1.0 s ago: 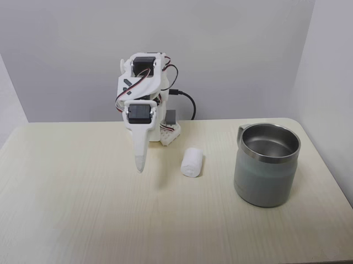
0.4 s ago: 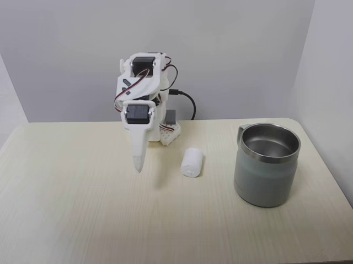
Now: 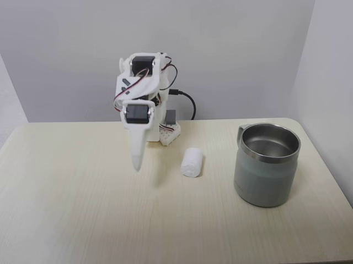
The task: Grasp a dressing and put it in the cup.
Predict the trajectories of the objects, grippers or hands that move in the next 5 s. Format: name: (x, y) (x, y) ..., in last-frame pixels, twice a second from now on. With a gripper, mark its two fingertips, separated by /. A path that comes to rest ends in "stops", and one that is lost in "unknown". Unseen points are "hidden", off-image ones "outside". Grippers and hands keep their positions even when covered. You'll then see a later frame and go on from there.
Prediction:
white gauze roll: (192, 162) (192, 162) (192, 162) (192, 162) (192, 162) (192, 162) (188, 162) (187, 128) (206, 99) (246, 106) (272, 119)
white robot gripper: (138, 168)/(137, 171) (150, 116)/(159, 116) (177, 114)/(211, 108) (176, 141)/(210, 136) (175, 167)/(210, 167) (177, 165)/(208, 167) (180, 164)/(197, 163) (180, 129)/(197, 127) (197, 102)/(215, 100) (238, 110)/(257, 106) (262, 123)/(283, 118)

